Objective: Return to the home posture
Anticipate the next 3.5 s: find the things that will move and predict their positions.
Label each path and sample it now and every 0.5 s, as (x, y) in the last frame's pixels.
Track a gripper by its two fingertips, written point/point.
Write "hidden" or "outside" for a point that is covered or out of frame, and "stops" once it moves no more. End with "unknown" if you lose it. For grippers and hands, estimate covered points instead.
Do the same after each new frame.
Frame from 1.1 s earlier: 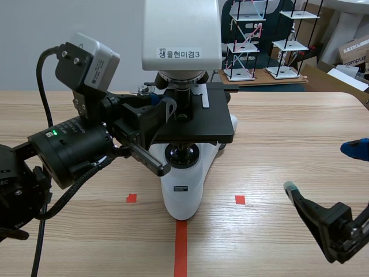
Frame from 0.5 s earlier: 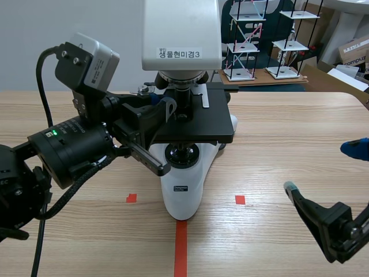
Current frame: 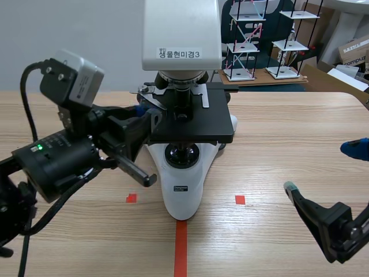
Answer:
robot's left gripper: (152, 116)/(152, 116) (87, 145)/(87, 145) (1, 163)/(43, 196) outside/(41, 198) outside/(42, 202) stops

